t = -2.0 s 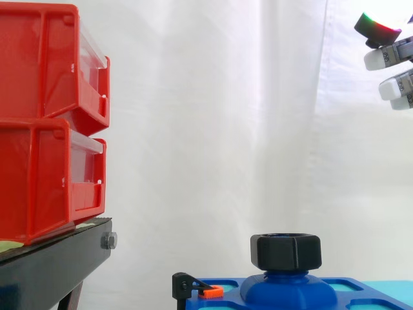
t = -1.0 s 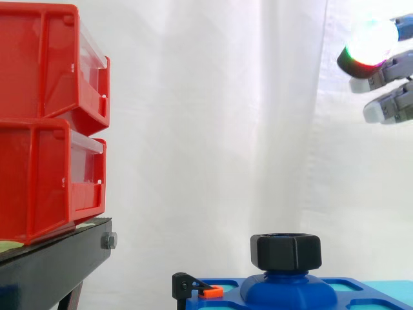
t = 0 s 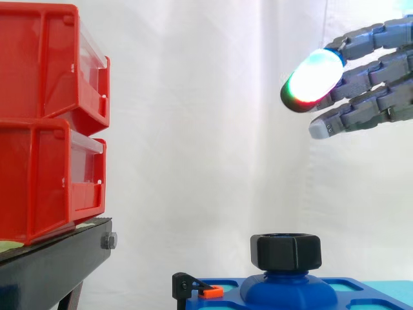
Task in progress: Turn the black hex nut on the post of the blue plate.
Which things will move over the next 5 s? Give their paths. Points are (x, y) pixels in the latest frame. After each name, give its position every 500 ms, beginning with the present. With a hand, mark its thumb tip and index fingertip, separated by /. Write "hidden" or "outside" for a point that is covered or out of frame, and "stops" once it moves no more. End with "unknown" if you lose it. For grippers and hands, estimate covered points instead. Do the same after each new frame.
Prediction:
five-fingered robot hand: (403, 0)/(296, 99) (329, 38)/(246, 140) (274, 65)/(203, 158) (232, 103)/(169, 192) (256, 160)/(199, 243) (261, 163)/(206, 244) (270, 162)/(216, 240) (280, 161)/(226, 236) (284, 161)/(229, 236) (287, 153)/(232, 226) (286, 138)/(229, 211)

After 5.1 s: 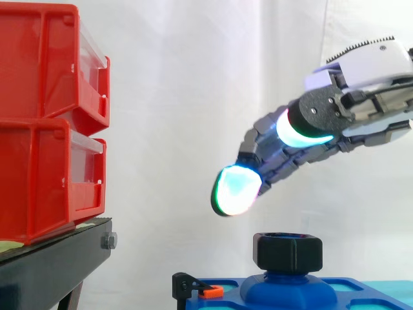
five-fingered robot hand: (285, 135)/(228, 208) (261, 112)/(197, 189) (265, 132)/(203, 208) (277, 155)/(216, 228) (288, 172)/(227, 240) (299, 187)/(231, 247) (304, 190)/(231, 248) (309, 186)/(237, 247) (318, 180)/(248, 245) (316, 147)/(256, 218) (280, 93)/(213, 167)

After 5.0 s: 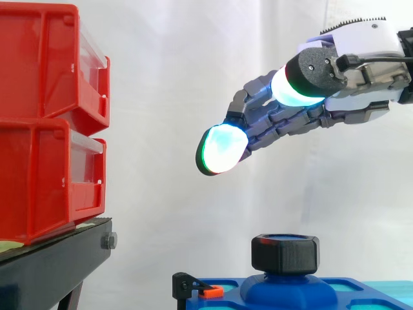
five-fingered robot hand: (280, 93)/(213, 167) (261, 131)/(195, 203) (274, 167)/(209, 239) (288, 179)/(219, 247) (300, 185)/(226, 249) (312, 192)/(235, 251) (315, 181)/(244, 240) (286, 123)/(225, 194) (274, 138)/(209, 209) (280, 153)/(216, 227) (286, 165)/(225, 237)

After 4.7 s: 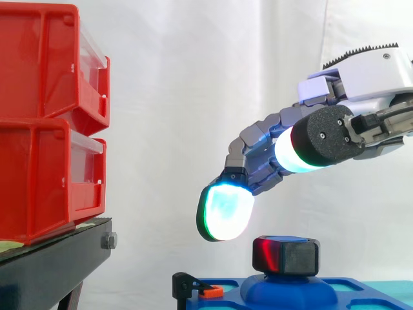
five-fingered robot hand: (284, 160)/(221, 233) (288, 169)/(227, 240) (294, 176)/(233, 245) (301, 181)/(237, 246) (307, 178)/(245, 244) (301, 157)/(241, 226) (291, 142)/(229, 215) (285, 160)/(221, 234) (290, 170)/(224, 246) (296, 177)/(229, 254) (303, 184)/(234, 262)

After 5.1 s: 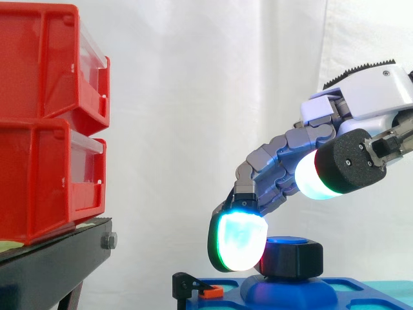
five-fingered robot hand: (304, 185)/(236, 263) (304, 183)/(236, 258) (307, 181)/(235, 251) (312, 180)/(239, 246) (314, 174)/(245, 241) (307, 155)/(240, 226) (297, 130)/(228, 205) (293, 145)/(225, 220) (290, 160)/(222, 235) (290, 173)/(226, 246) (293, 180)/(231, 248)

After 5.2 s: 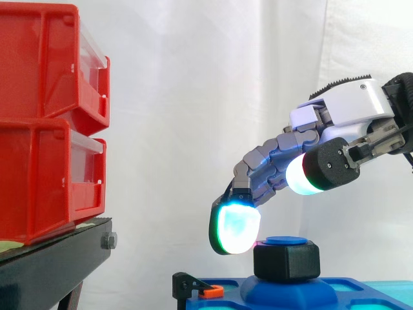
five-fingered robot hand: (294, 181)/(233, 247) (300, 180)/(240, 243) (296, 178)/(223, 235) (292, 176)/(215, 240) (289, 174)/(214, 254) (292, 175)/(221, 253) (295, 175)/(228, 252) (298, 176)/(234, 251) (307, 173)/(241, 247) (318, 172)/(250, 245) (316, 149)/(250, 225)

